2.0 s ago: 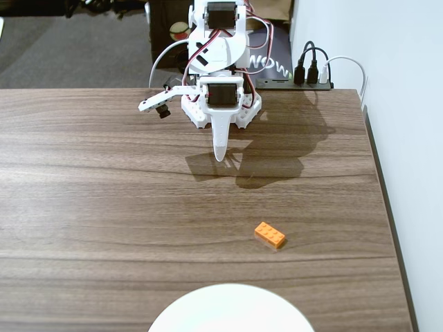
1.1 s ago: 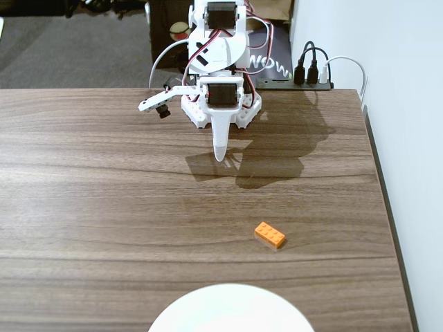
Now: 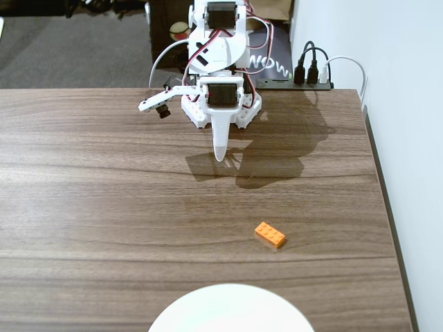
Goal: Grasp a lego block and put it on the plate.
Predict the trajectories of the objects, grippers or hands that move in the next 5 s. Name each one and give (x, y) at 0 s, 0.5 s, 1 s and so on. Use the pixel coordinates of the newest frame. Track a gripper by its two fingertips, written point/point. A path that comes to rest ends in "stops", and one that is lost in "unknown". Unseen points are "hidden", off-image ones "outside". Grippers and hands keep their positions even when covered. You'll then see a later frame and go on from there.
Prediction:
gripper: (220, 160)/(220, 160) (229, 160)/(229, 160) (241, 159)/(241, 159) (249, 159)/(249, 159) (241, 159)/(241, 159) (225, 174)/(226, 174) (222, 185)/(222, 185) (234, 198)/(235, 198) (235, 202)/(254, 195) (232, 202)/(280, 174) (246, 225)/(286, 188)

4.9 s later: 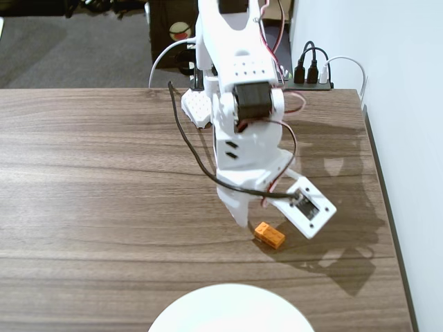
orange lego block: (270, 235) (270, 235) (270, 235) (270, 235) (270, 235) (270, 226) (263, 231) (236, 264) (226, 307) (228, 319) (231, 324)
gripper: (244, 221)/(284, 185) (252, 239)/(291, 201) (260, 245)/(292, 212) (262, 244)/(278, 228) (264, 241)/(269, 236) (262, 232)/(269, 228) (256, 233)/(265, 231) (228, 265)/(239, 264) (220, 316)/(231, 315) (222, 331)/(233, 331) (228, 331)/(257, 331)

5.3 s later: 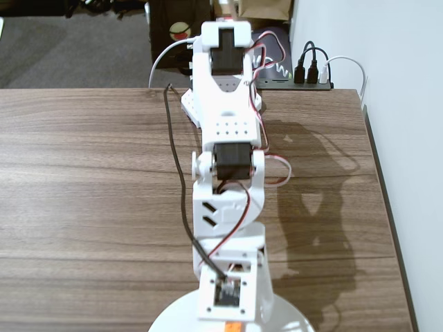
gripper: (228, 326)/(258, 328) (244, 284)/(244, 284) (236, 228)/(237, 228) (233, 194)/(233, 194) (228, 180)/(228, 180) (224, 169)/(224, 169) (222, 161)/(222, 161) stops

